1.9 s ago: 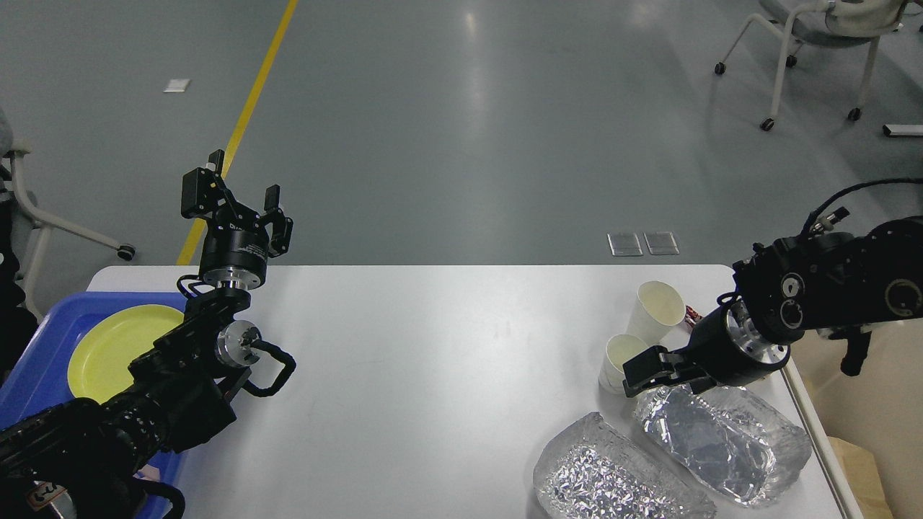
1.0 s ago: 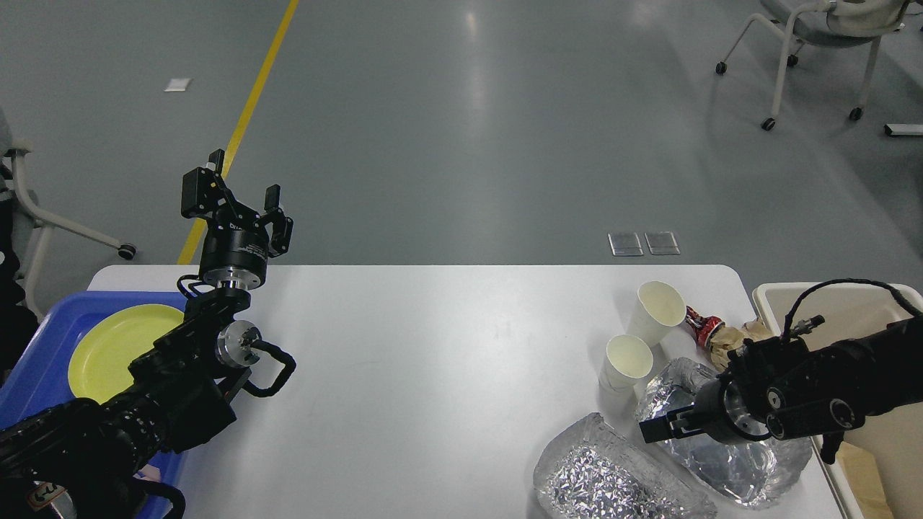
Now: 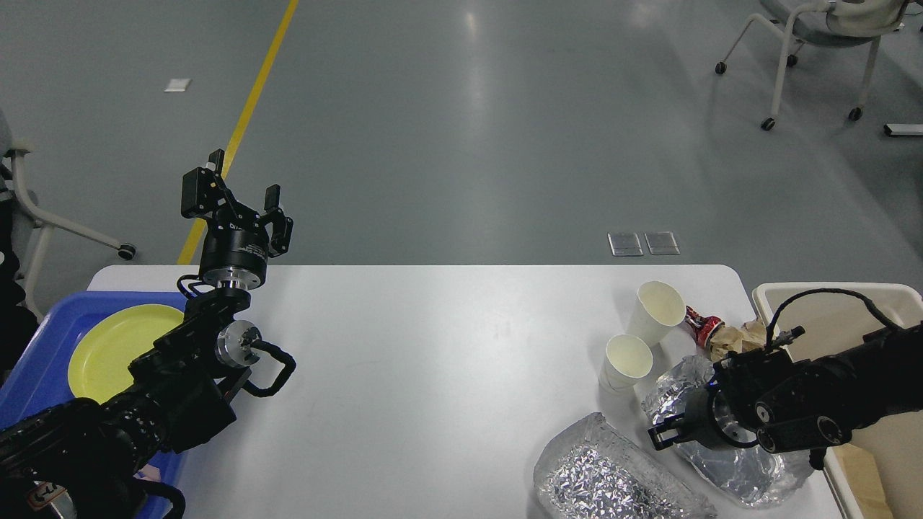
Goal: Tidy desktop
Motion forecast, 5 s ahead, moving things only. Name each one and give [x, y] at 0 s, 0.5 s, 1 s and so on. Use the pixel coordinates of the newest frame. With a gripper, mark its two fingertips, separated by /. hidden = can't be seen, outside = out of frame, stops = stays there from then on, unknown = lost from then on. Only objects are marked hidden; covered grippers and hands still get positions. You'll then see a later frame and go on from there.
aluminium foil tray: [728, 432] [746, 427] [781, 395] [797, 295] [734, 137] [783, 202] [889, 302] [891, 388] [856, 455] [851, 464] [851, 464]
robot's right gripper: [653, 430]/[663, 426] [669, 437]/[669, 437] [708, 376]/[708, 376] [715, 253]/[715, 253] [645, 28]/[645, 28] [693, 110]/[693, 110] [832, 257]/[832, 257] [836, 330]/[903, 328] [787, 253]/[848, 257] [636, 162]/[691, 183] [509, 236]/[573, 249]

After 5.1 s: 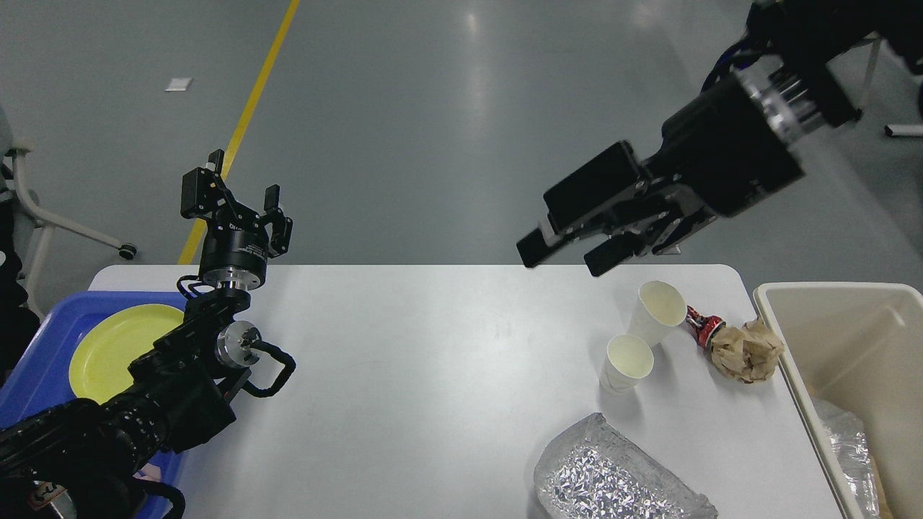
crinkled foil sheet: [616, 480] [616, 480] [616, 480] [615, 481] [625, 426] [644, 322] [666, 212] [713, 128] [835, 272] [890, 348] [847, 444]
robot's right gripper: [522, 274]/[583, 278] [561, 431]/[609, 411] [593, 447]/[636, 424] [621, 460]/[626, 458] [625, 458]/[625, 458] [660, 389]/[660, 389] [674, 134]/[674, 134] [755, 110]/[755, 110] [885, 241]/[885, 241] outside [864, 275]/outside

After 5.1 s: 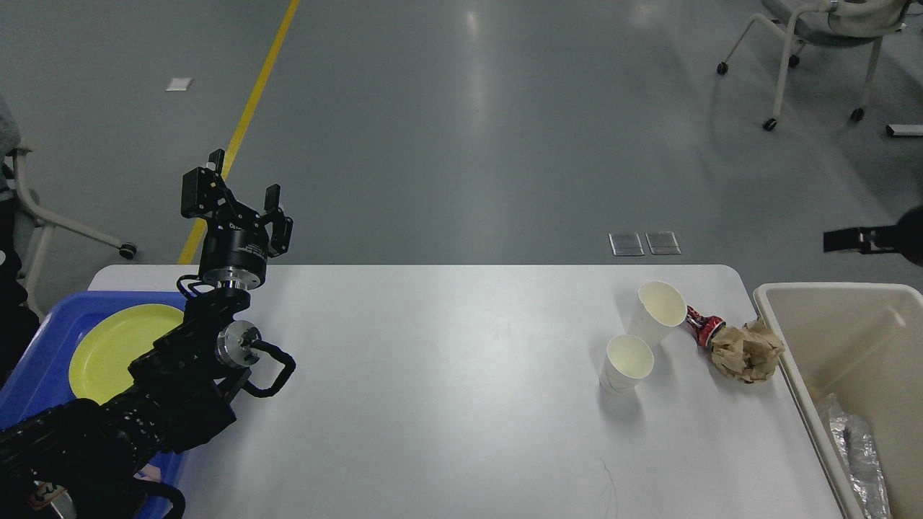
crumpled brown paper: [744, 352] [744, 352] [744, 352] [744, 352] [744, 352] [744, 352] [749, 357] [753, 363] [779, 327] [793, 216] [785, 125]
robot's right gripper: [840, 254]/[909, 252] [629, 117]/[687, 144] [551, 199]/[616, 220] [671, 286]/[727, 277] [753, 307]/[812, 298] [735, 321]/[792, 323] [714, 337]/[768, 344] [744, 374]/[744, 374] [745, 360]/[745, 360] [799, 219]/[799, 219] [725, 93]/[725, 93]

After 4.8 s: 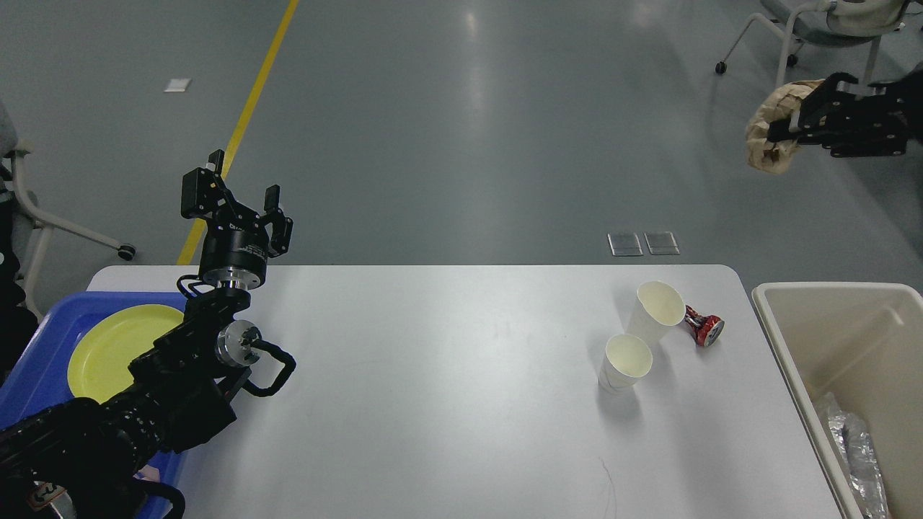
crumpled brown paper: [785, 125] hidden [787, 258] [905, 322] hidden hidden hidden hidden hidden hidden hidden
robot's right gripper: [768, 131]/[768, 131] outside [772, 261]/[772, 261] [870, 345]/outside [855, 347]/outside [760, 280]/[816, 290] [682, 181]/[731, 210] outside/[668, 62] [624, 166]/[679, 202] [642, 300]/[696, 320] [639, 347]/[692, 364]

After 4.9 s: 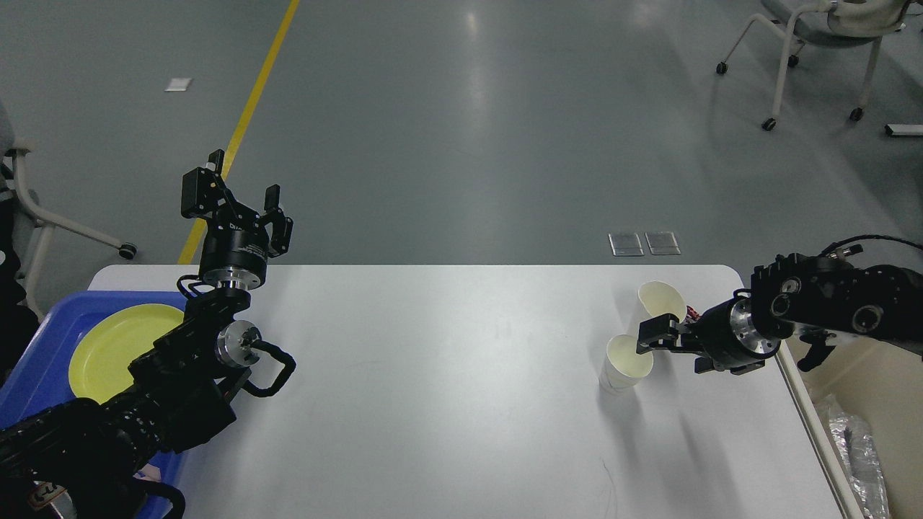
white paper cup: [625, 365] [625, 365] [625, 372] [634, 201] [645, 27] [744, 127] [800, 279] [844, 369] [856, 437] [857, 461] [857, 461]
robot's right gripper: [640, 345]/[693, 363] [632, 358]/[674, 371] [642, 380]/[642, 380] [644, 306]/[644, 306] [697, 8]/[697, 8] [781, 53]/[781, 53] [817, 306]/[817, 306] [902, 315]/outside [845, 296]/[913, 317] [736, 156]/[787, 197] outside

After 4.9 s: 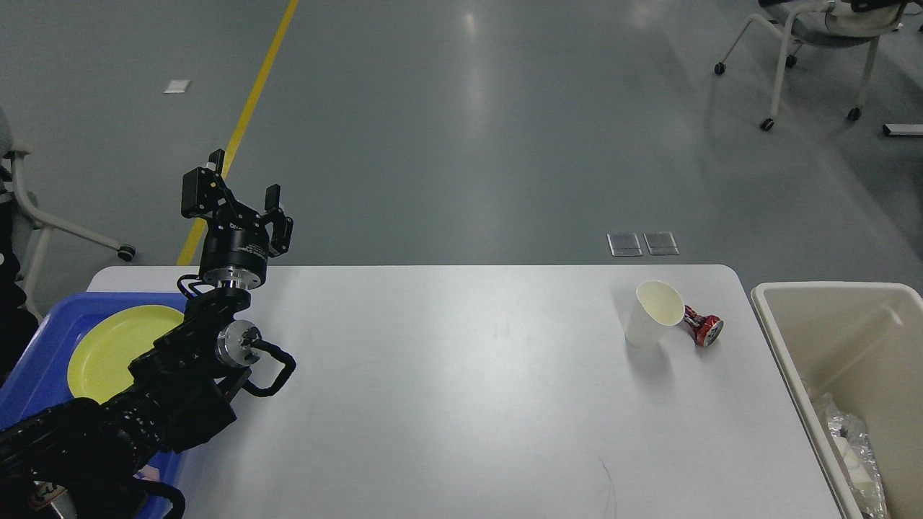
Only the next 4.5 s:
white paper cup: [655, 314] [655, 314] [655, 314] [655, 314] [655, 314] [652, 318] [645, 298] [623, 166] [663, 105] [762, 160]
robot's right gripper: outside [639, 70]/[709, 113] [670, 198]/[730, 214] [688, 267]/[744, 277] [654, 295]/[705, 302] [680, 320]/[680, 320] [670, 299]/[670, 299] [655, 197]/[655, 197] outside [797, 161]/[797, 161]

